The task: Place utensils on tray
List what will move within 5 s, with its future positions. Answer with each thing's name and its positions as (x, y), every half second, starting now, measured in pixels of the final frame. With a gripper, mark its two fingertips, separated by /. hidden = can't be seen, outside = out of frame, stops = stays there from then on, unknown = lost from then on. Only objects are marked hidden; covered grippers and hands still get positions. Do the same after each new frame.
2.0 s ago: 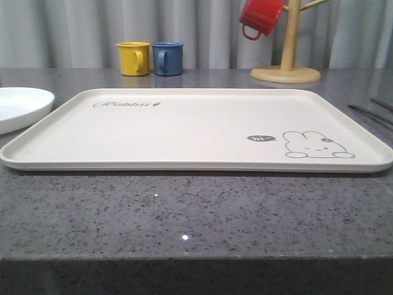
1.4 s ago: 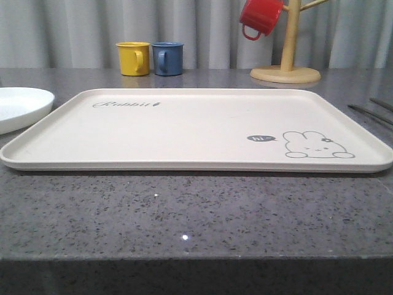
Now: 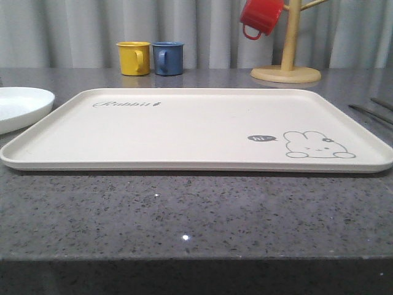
white plate: (18, 109) (18, 109) (18, 109) (18, 109) (18, 109) (22, 108) (42, 61) (106, 93) (133, 112) (137, 121) (139, 127)

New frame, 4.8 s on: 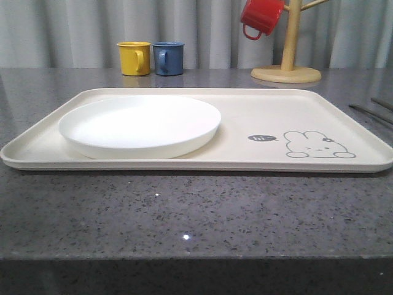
metal fork: (375, 115) (375, 115) (375, 115) (375, 115) (375, 115) (371, 112) (343, 116) (296, 125) (258, 132) stops
right gripper: outside outside outside outside (375, 118)/(392, 119) (382, 123)/(392, 124) (350, 125)/(361, 126) (289, 125)/(306, 125) (239, 125)/(262, 125) outside outside

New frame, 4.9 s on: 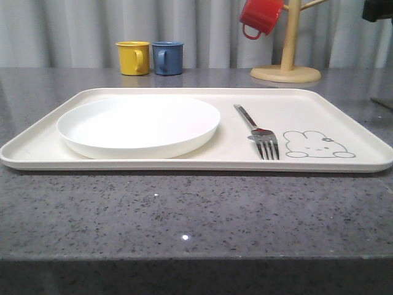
metal chopsticks: (383, 104) (379, 103) (374, 102) (357, 104) (295, 120) (291, 132) stops
right gripper: outside outside outside (372, 117)/(377, 119) (290, 125)/(305, 127) (284, 132)/(306, 136) (358, 70)/(381, 69) outside outside outside outside

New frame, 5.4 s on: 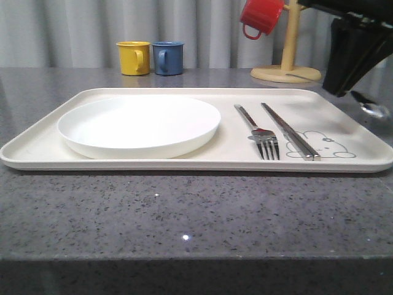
metal spoon: (345, 96) (335, 121) (330, 132) stops
right gripper: (329, 92)/(340, 96) (321, 115)/(335, 119) (331, 72)/(350, 77) outside outside outside outside outside outside outside outside

